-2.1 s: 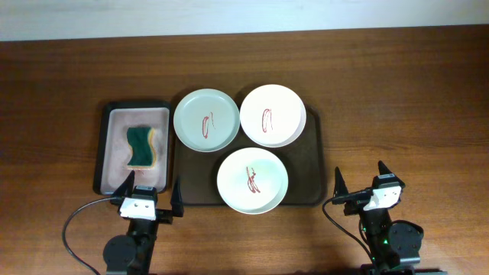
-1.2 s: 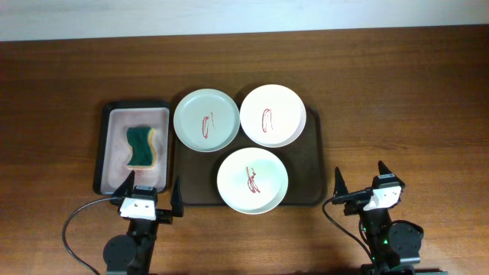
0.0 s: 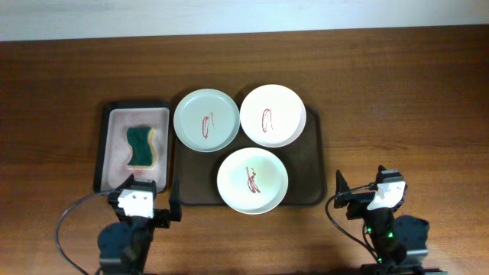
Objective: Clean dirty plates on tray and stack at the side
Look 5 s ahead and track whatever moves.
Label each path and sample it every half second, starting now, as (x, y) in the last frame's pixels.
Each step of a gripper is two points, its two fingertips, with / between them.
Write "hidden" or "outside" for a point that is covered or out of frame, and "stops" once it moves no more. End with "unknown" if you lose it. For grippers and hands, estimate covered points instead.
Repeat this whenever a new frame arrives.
green and yellow sponge: (141, 147) (141, 147) (141, 147) (141, 148) (143, 149) (146, 158) (144, 147) (134, 128) (124, 115) (132, 127) (155, 157)
robot's left gripper: (134, 176)/(176, 181) (132, 162)/(173, 165) (131, 144)/(172, 145) (116, 142)/(151, 135) (137, 150)/(149, 147) (147, 157)/(147, 157) (148, 154)/(148, 154) (130, 123)/(130, 123) (126, 121)/(126, 121) (132, 130)/(132, 130) (157, 160)/(157, 160)
robot's right gripper: (339, 171)/(378, 167) (336, 153)/(375, 150) (325, 143)/(361, 139) (323, 143)/(359, 139) (323, 143)/(359, 139) (301, 156)/(327, 151) (279, 175)/(288, 174) (281, 175)/(283, 175) stops

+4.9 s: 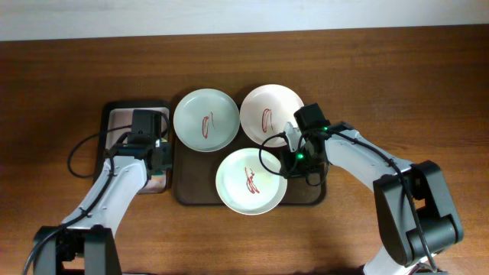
green and yellow sponge: (154, 157) (160, 159) (184, 137) (241, 160) (254, 174) (243, 171) (232, 168) (227, 167) (225, 167) (227, 167) (229, 167)
pale green plate: (251, 181) (251, 181) (251, 181) (251, 181) (250, 180) (238, 177) (226, 174) (222, 172) (225, 172) stops
light blue plate: (206, 120) (206, 120) (206, 120) (206, 120) (206, 120) (207, 115) (207, 111) stops
robot's left gripper: (151, 156)/(151, 156) (162, 159)/(162, 159) (183, 136)/(183, 136) (241, 161)/(241, 161) (257, 174)/(257, 174) (227, 166)/(227, 166) (225, 166)/(225, 166) (225, 166)/(225, 166) (224, 167)/(224, 167) (234, 159)/(234, 159) (230, 167)/(230, 167)
robot's right gripper: (282, 174)/(282, 174) (282, 174)/(282, 174) (281, 174)/(282, 174) (281, 174)/(282, 174) (281, 174)/(282, 174) (278, 173)/(281, 173) (255, 168)/(266, 167) (250, 169)/(263, 172) (261, 174)/(271, 177) stops

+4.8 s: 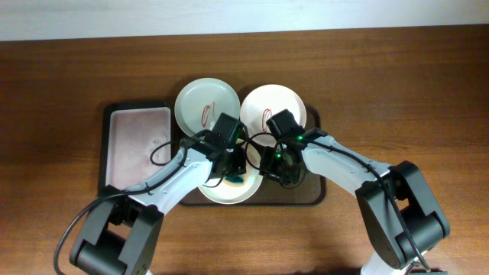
green and yellow sponge: (235, 167) (222, 167) (201, 160) (183, 156) (169, 157) (156, 158) stops
pale green plate: (228, 171) (228, 171) (234, 172) (242, 166) (252, 149) (262, 132) (264, 125) (344, 116) (368, 132) (364, 137) (361, 138)
robot's left gripper: (236, 165)/(236, 165) (216, 164)/(216, 164) (204, 154)/(204, 154) (171, 152)/(171, 152) (151, 154)/(151, 154) (153, 157)/(153, 157) stops
robot's right gripper: (262, 174)/(272, 177) (262, 174)/(272, 178) (266, 172)/(267, 172) (279, 163)/(279, 163) (304, 143)/(304, 143) (294, 130)/(294, 130) (299, 128)/(299, 128) (377, 129)/(377, 129) (401, 152)/(402, 152) (340, 110)/(356, 115) (247, 118)/(263, 116)

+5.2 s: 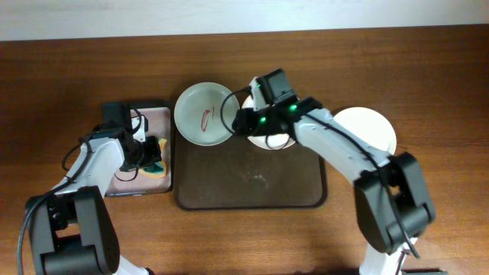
green and yellow sponge: (153, 158) (153, 158) (153, 158) (153, 158) (153, 158) (157, 156) (169, 153) (194, 156) (219, 158) (225, 161) (205, 161)
light blue plate: (207, 114) (207, 114) (207, 114) (209, 118) (209, 120) (210, 136) (211, 162) (216, 161) (221, 159) (221, 158) (216, 159)
robot's left gripper: (153, 157)/(153, 157) (153, 157)/(153, 157) (153, 157)/(153, 157) (153, 157)/(153, 157) (153, 157)/(153, 157) (154, 157)/(154, 157) (173, 146)/(173, 146) (214, 151)/(214, 151) (227, 157)/(227, 157) (223, 160)/(223, 160) (201, 159)/(201, 159)
robot's right gripper: (233, 127)/(249, 126) (225, 133)/(240, 135) (228, 138)/(240, 141) (233, 148)/(242, 149) (226, 133)/(240, 136) (241, 158)/(241, 158) (245, 162)/(246, 162) (253, 159)/(256, 159) stops

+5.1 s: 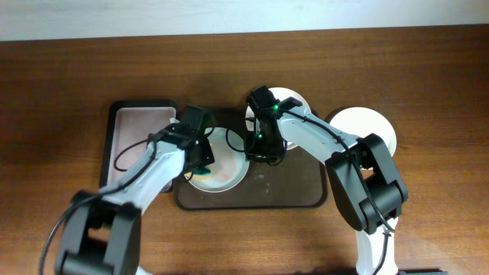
green and yellow sponge: (200, 161) (204, 153) (217, 155) (225, 158) (213, 162) (191, 159) (177, 150) (194, 152) (212, 156) (216, 159) (201, 156)
robot's left gripper: (198, 159)/(198, 159) (203, 151)/(203, 151) (222, 160)/(222, 160) (226, 156)/(226, 156) (211, 160)/(211, 160) (190, 151)/(190, 151) (170, 149)/(170, 149) (195, 152)/(195, 152) (216, 153)/(216, 153) (218, 160)/(218, 160) (200, 156)/(200, 156)

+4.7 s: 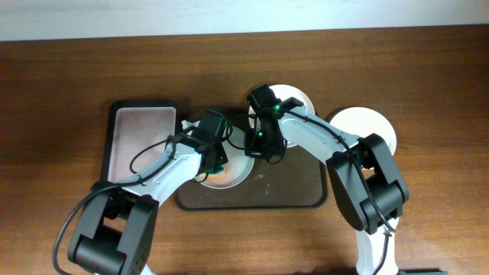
green and yellow sponge: (214, 160) (192, 153) (161, 147) (149, 149) (151, 153) stops
light blue plate: (221, 157) (222, 159) (236, 150) (247, 129) (264, 116) (290, 108) (330, 105) (364, 126) (361, 137) stops
robot's left gripper: (209, 159)/(209, 159) (191, 149)/(191, 149) (155, 148)/(155, 148) (147, 145)/(147, 145) (152, 155)/(152, 155) stops
robot's right gripper: (253, 156)/(253, 156) (253, 157)/(254, 157) (266, 146)/(266, 146) (284, 129)/(284, 129) (272, 118)/(272, 118) (280, 116)/(280, 116) (372, 119)/(372, 119) (391, 141)/(393, 143) (342, 107)/(357, 111) (307, 95)/(321, 93) (303, 109)/(303, 109)

